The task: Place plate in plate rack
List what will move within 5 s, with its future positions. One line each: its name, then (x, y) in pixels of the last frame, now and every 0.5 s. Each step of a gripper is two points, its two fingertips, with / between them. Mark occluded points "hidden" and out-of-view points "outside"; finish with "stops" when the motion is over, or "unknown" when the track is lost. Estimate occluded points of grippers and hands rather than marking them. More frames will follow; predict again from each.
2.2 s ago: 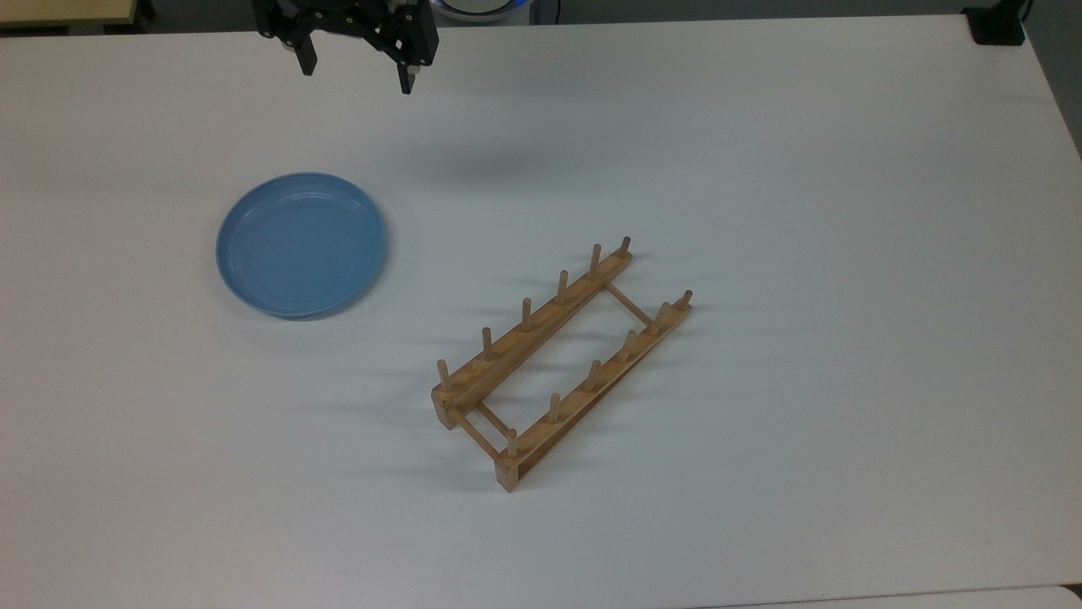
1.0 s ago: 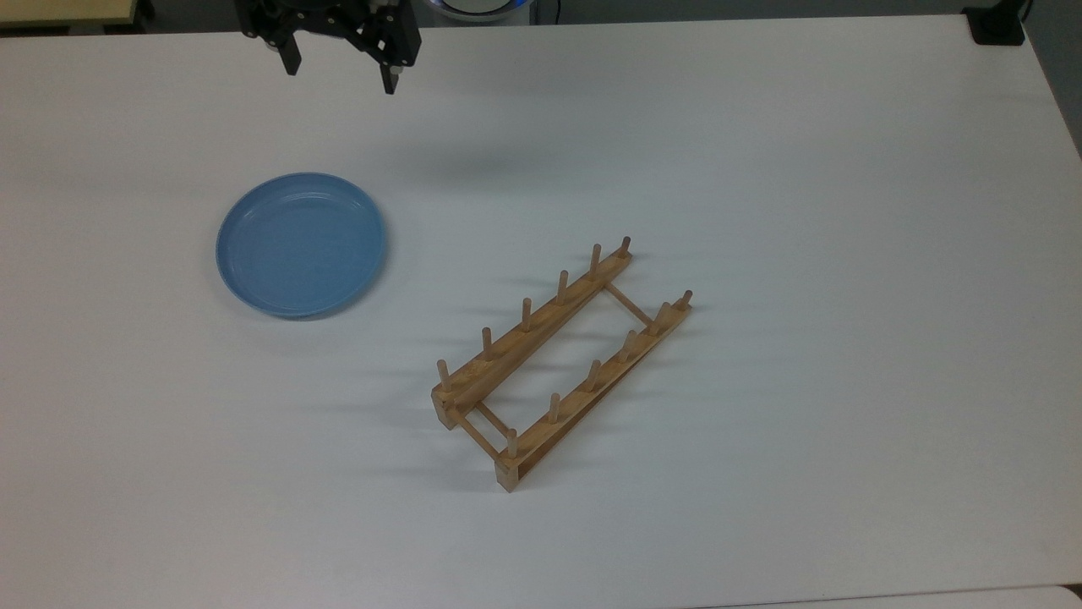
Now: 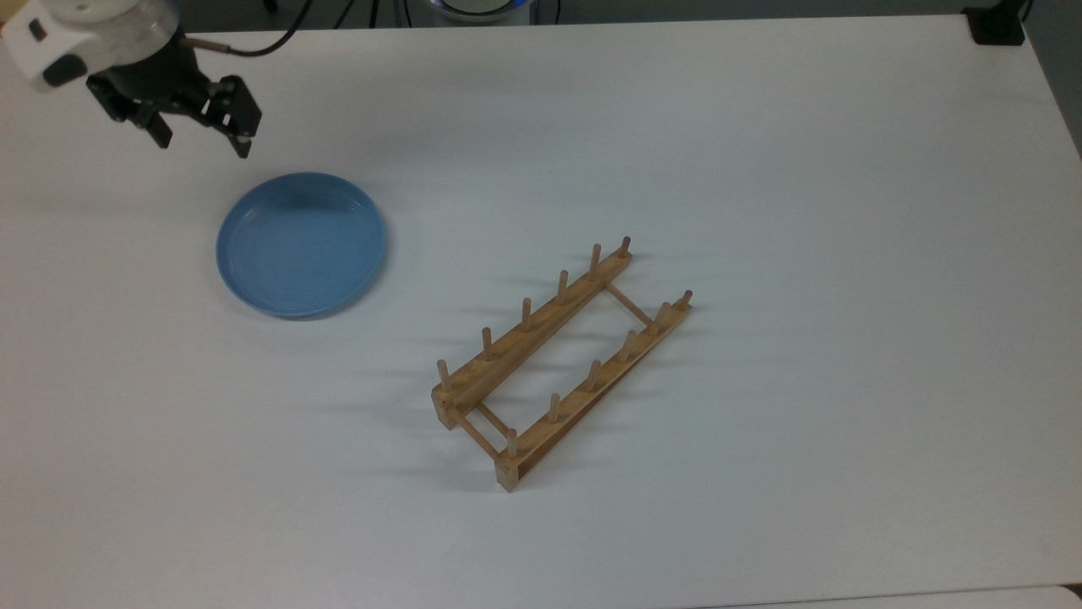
blue plate: (301, 245) (301, 245) (301, 245) (300, 245) (297, 245) (307, 264) (296, 261) (264, 230) (282, 220) (358, 237) (465, 237)
gripper: (171, 144)/(243, 153) (181, 193)/(238, 196) (173, 238)/(225, 243) (185, 247)/(225, 251) (197, 253)/(233, 256) (228, 266)/(233, 266) (217, 262)/(221, 262) (142, 210)/(147, 210) (139, 190)/(145, 190) (220, 203)/(227, 203) (338, 197)/(345, 198)

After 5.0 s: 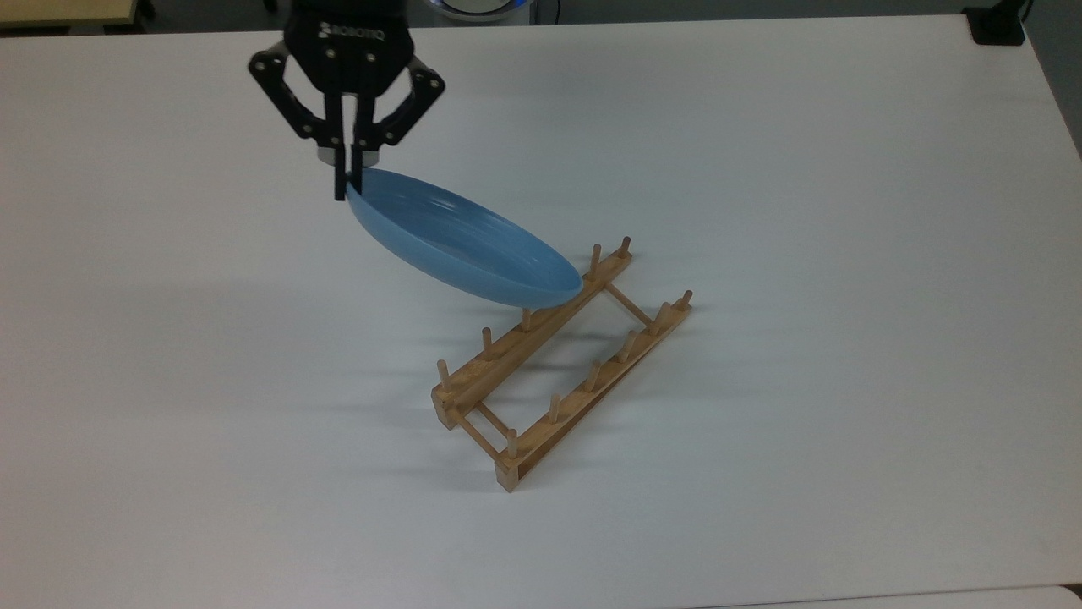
blue plate: (465, 237) (465, 252) (506, 272) (551, 258) (551, 257) (545, 266) (546, 277) (548, 289) stops
gripper: (337, 197)/(344, 197) (351, 197)/(358, 198) (410, 209)/(416, 212) (472, 202)/(477, 204) (473, 204)/(477, 206) (477, 215)/(482, 217) (490, 234)/(494, 236) (488, 230)/(527, 246) (496, 199)/(578, 235) (523, 170)/(623, 206) (526, 101)/(625, 122)

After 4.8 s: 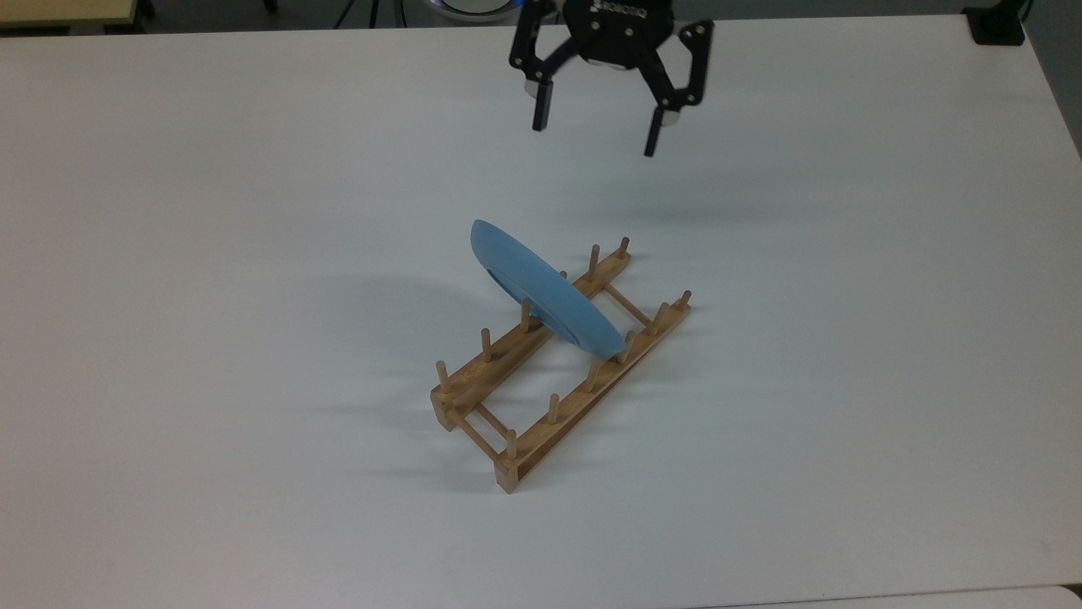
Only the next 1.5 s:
gripper: (544, 134)/(647, 158) (486, 59)/(582, 78) (342, 49)/(437, 58) (314, 43)/(405, 48)

